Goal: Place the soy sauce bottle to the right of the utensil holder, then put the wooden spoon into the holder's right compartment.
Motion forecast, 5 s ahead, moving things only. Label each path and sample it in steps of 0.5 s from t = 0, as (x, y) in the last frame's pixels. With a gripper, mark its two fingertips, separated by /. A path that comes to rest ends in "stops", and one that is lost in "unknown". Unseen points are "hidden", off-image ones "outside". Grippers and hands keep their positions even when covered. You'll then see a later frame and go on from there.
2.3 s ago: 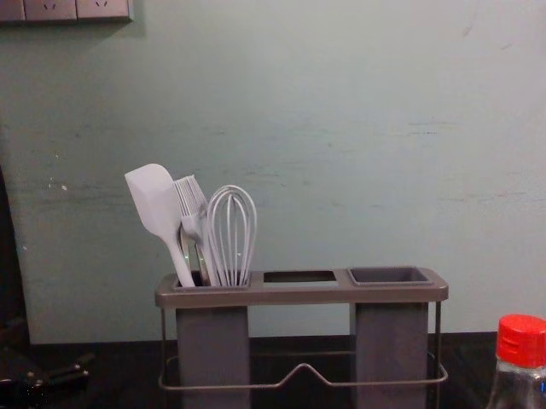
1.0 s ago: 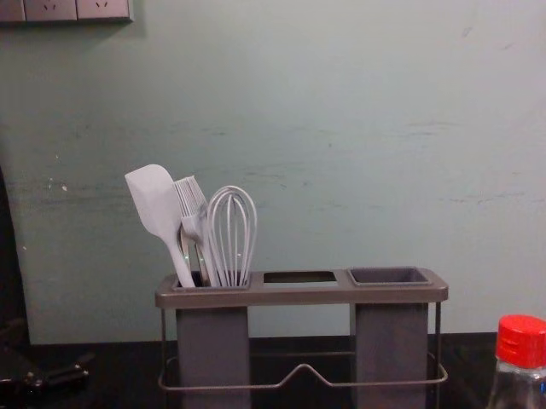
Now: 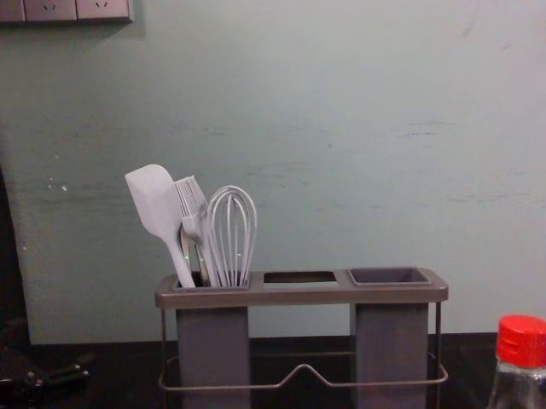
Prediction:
red-capped soy sauce bottle: (520, 375) (520, 375) (520, 375) (520, 375) (520, 375) (520, 375) (520, 375) (521, 375) (523, 375) (532, 360) (540, 361)
right gripper: outside outside outside outside (497, 374)/(542, 335) (475, 371)/(532, 330) (473, 369)/(526, 333) (482, 360)/(525, 333) (491, 351)/(525, 334) (510, 315)/(542, 300) (540, 286)/(544, 272)

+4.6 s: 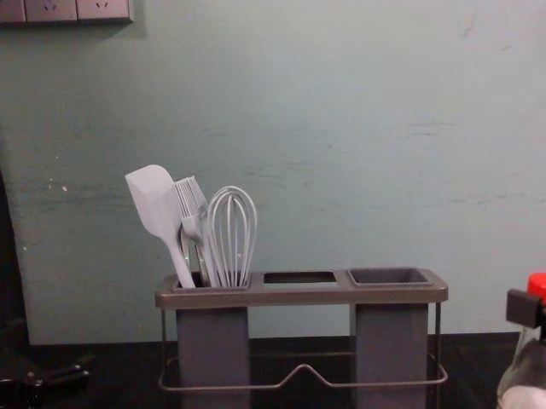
red-capped soy sauce bottle: (534, 356) (541, 362) (543, 362) (533, 349) (514, 338) (493, 338) (484, 340) (479, 342) (477, 343) stops
right gripper: (515, 306)/(544, 291) (544, 281)/(544, 268) (544, 268)/(544, 256) (522, 267)/(541, 255) (493, 267)/(526, 256) (470, 268)/(502, 257) (462, 272)/(494, 261) (457, 276)/(489, 265) (456, 274)/(489, 262) (457, 256)/(497, 237) (463, 242)/(513, 217)

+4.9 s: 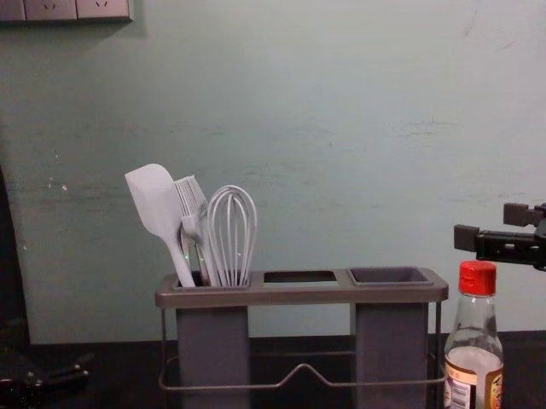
right gripper: (461, 237)/(510, 214) (473, 264)/(524, 231) (487, 319)/(536, 285) (497, 362)/(544, 328) (497, 361)/(544, 328) outside outside outside outside outside outside

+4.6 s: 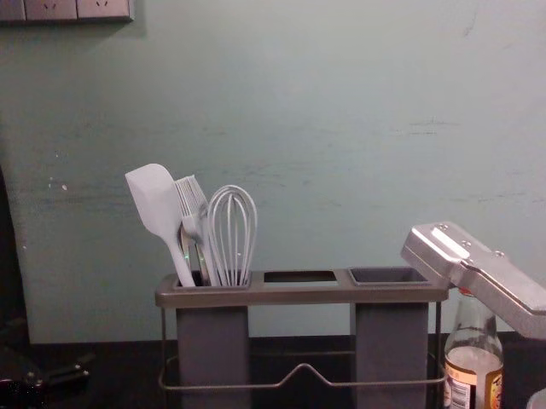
wooden spoon: hidden hidden hidden hidden hidden (424, 406) (434, 375) (435, 375) (449, 360) (499, 238) (488, 157)
right gripper: outside outside outside outside outside (391, 407)/(447, 402) (392, 381)/(451, 326) (392, 380)/(452, 326) (393, 352)/(455, 299) (427, 156)/(509, 112) (429, 50)/(514, 28)

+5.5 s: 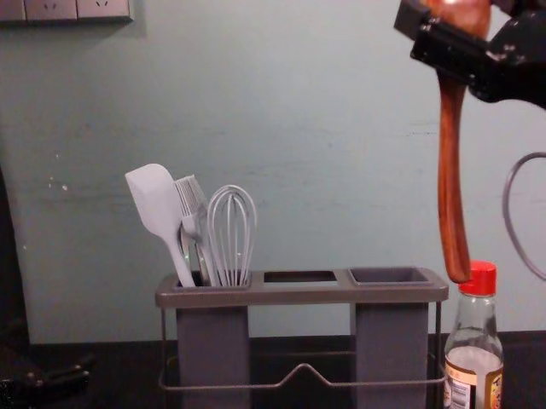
wooden spoon: (451, 114) (415, 113) (396, 122) (375, 146) (373, 181) (374, 216) (374, 232) (383, 251) (403, 273) (413, 282) (411, 281)
right gripper: (405, 16)/(487, 0) (375, 38)/(445, 5) (358, 58)/(423, 26) (336, 87)/(399, 54) (336, 124)/(399, 90) (338, 160)/(399, 126) (341, 179)/(402, 145) (346, 192)/(411, 157) (357, 196)/(426, 159) (360, 164)/(436, 126) (370, 156)/(453, 109)

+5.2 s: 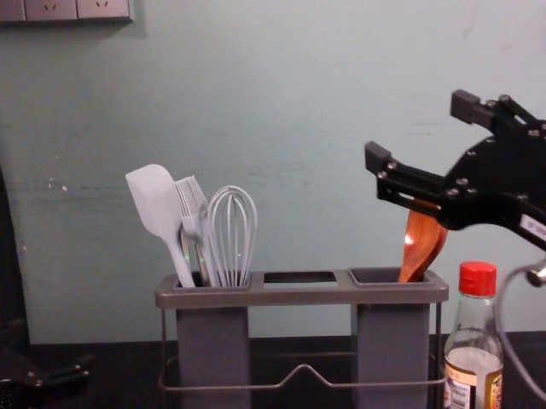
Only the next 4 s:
right gripper: (375, 157)/(461, 104) (423, 228)/(519, 169) (435, 263)/(529, 207) (476, 256)/(543, 203) (495, 280)/(544, 234) (507, 314)/(544, 277) (518, 348)/(544, 320) (510, 351)/(544, 326) (497, 348)/(544, 324)

